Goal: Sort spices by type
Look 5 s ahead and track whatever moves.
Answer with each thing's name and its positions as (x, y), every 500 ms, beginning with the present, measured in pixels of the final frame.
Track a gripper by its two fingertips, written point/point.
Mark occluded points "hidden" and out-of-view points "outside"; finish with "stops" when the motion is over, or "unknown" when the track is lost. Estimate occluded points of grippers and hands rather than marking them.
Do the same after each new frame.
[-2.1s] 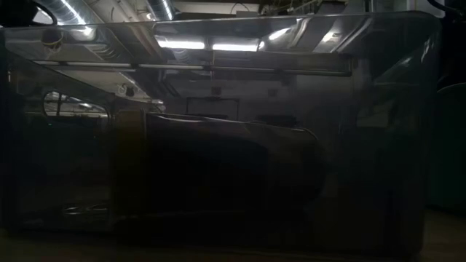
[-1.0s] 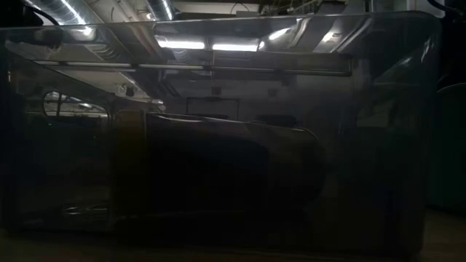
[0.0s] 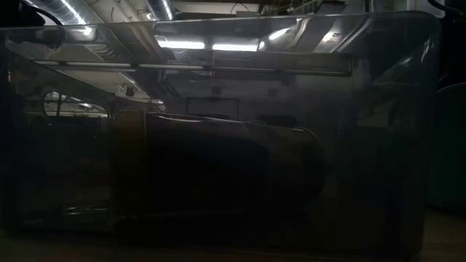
robot's left gripper: outside outside outside (31, 54)/(37, 33) (82, 40)/(87, 22) (88, 37)/(89, 22) stops
robot's right gripper: (418, 103)/(396, 111) (417, 101)/(395, 109) (402, 76)/(384, 92) (361, 22)/(354, 47) (292, 7)/(303, 27) (252, 77)/(274, 92) (246, 114)/(273, 126) (236, 134)/(264, 144) (232, 144)/(261, 154) (232, 159)/(260, 166) (237, 161)/(258, 166)

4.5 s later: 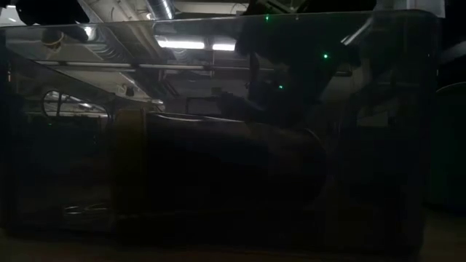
dark spice bottle: hidden hidden (264, 137) (253, 110) (215, 73) (200, 49) (201, 35) (200, 31) (196, 12) (192, 6) (188, 4)
robot's left gripper: (88, 37)/(88, 22) (88, 37)/(88, 22) (88, 37)/(88, 22) (102, 18)/outside (130, 37)/(128, 27) (157, 19)/(148, 1) (162, 6)/outside (156, 5)/outside (162, 8)/outside (178, 9)/outside (175, 8)/outside
robot's right gripper: (232, 159)/(260, 166) (237, 161)/(258, 166) (240, 145)/(260, 151) (239, 114)/(257, 124) (215, 64)/(228, 82) (204, 28)/(207, 47) (199, 11)/(201, 31) (197, 12)/(200, 31) outside/(191, 11) outside/(190, 9) outside/(190, 9)

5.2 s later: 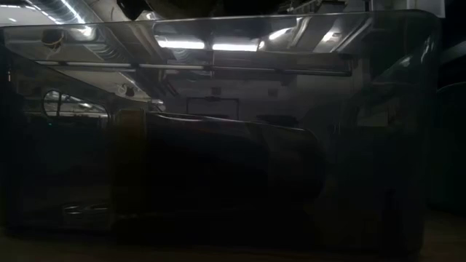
dark spice bottle: (186, 3) (218, 32) (249, 61) (261, 103) (246, 127) (247, 129) (248, 131) stops
robot's left gripper: (175, 7)/outside (194, 31)/(193, 14) (247, 65)/(252, 53) (263, 112)/(271, 106) (250, 132)/(260, 127) (248, 133)/(259, 128) (258, 129)/(268, 124) (260, 128)/(269, 123) (262, 144)/(270, 142) (264, 133)/(272, 130) (257, 132)/(265, 128)
robot's right gripper: outside/(191, 10) outside/(248, 7) outside/(300, 5) (343, 15)/(335, 24) (350, 21)/(341, 28) (350, 21)/(341, 28) (350, 21)/(341, 28) (352, 23)/(344, 30) (358, 28)/(350, 36) (363, 33)/(356, 40) (366, 35)/(358, 41)

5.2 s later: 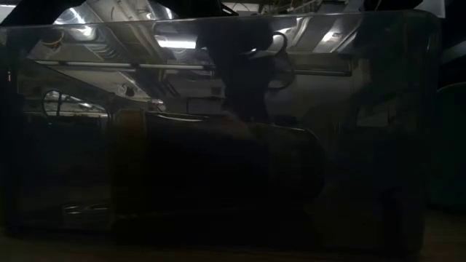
robot's left gripper: (258, 128)/(265, 125) (260, 127)/(267, 124) (261, 126)/(269, 123) (256, 141)/(266, 139) (244, 141)/(253, 139) (240, 118)/(247, 114) (222, 74)/(225, 65) (171, 63)/(171, 53) (154, 76)/(153, 67) (159, 77)/(158, 67) (159, 77)/(159, 66)
robot's right gripper: (366, 35)/(358, 41) (366, 35)/(358, 41) (367, 36)/(360, 42) (368, 37)/(362, 43) (371, 36)/(363, 44) (386, 40)/(379, 50) (436, 39)/(436, 54) (460, 48)/outside outside outside outside

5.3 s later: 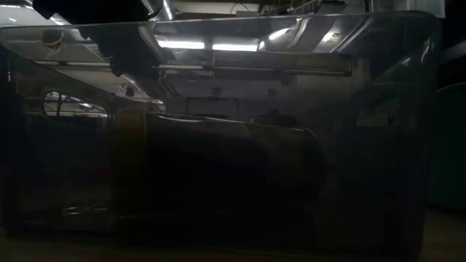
robot's left gripper: (159, 77)/(159, 66) (155, 74)/(153, 64) (130, 68)/(122, 57) (114, 65)/(103, 54) (108, 82)/(98, 70) (94, 110)/(83, 102) stops

